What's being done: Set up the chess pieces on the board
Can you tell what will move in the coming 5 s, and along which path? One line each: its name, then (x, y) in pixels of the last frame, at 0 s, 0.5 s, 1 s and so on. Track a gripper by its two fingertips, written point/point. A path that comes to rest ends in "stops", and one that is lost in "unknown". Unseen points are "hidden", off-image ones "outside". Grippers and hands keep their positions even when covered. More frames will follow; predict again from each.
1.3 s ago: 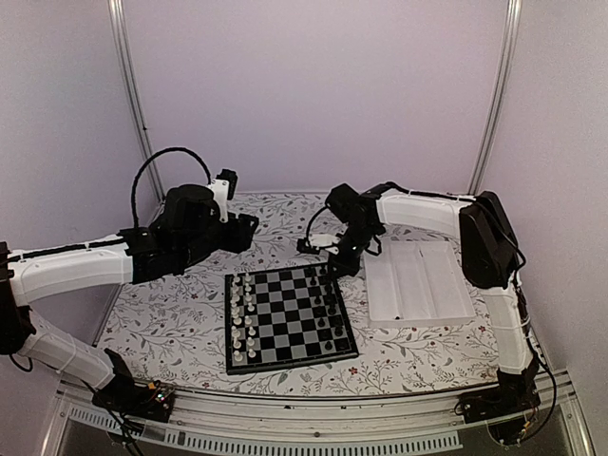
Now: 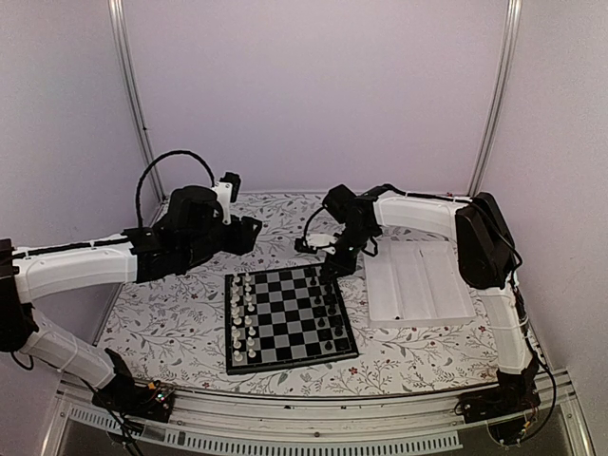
white plastic tray: (418, 283) (418, 283) (418, 283) (418, 283) (428, 293) (434, 299) (434, 300) (431, 302) stops
robot's left gripper: (238, 221)/(260, 225) (248, 222)/(268, 227) (341, 255)/(358, 263) (362, 298)/(375, 303) (375, 294)/(375, 294) (365, 292)/(369, 294) (335, 240)/(344, 243) (317, 248)/(326, 251) (316, 247)/(325, 250) (316, 253)/(325, 256) (317, 255)/(325, 258)
robot's right gripper: (326, 280)/(328, 274) (340, 261)/(343, 250) (431, 202)/(456, 182) (435, 237)/(453, 221) (434, 243)/(446, 230) (426, 277)/(430, 264) (399, 311)/(399, 297) (380, 311)/(381, 296) (381, 289)/(385, 280) (388, 305)/(388, 297) (389, 310)/(389, 302)

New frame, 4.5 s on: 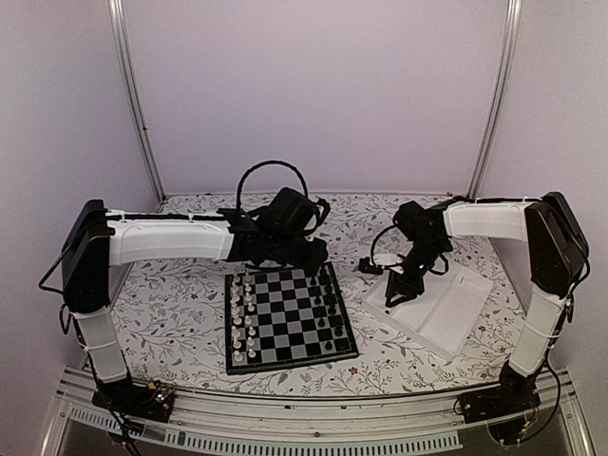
black chess pawn: (388, 312) (388, 312) (388, 313) (390, 315) (377, 303) (352, 278) hidden hidden (314, 291) stops
robot's left gripper: (316, 253)/(325, 256) (317, 255)/(325, 258) (316, 258)/(324, 261) (315, 260)/(324, 263) (314, 260)/(323, 263) (272, 249)/(281, 251) (246, 251)/(257, 253) stops
robot's right gripper: (388, 305)/(388, 297) (389, 310)/(389, 302) (386, 313)/(385, 305) (389, 315)/(389, 314) (384, 296)/(384, 295) (353, 275)/(353, 273) (317, 281)/(316, 280) (313, 289)/(313, 288) (313, 292)/(313, 291) (313, 292)/(313, 286) (310, 283)/(310, 272)

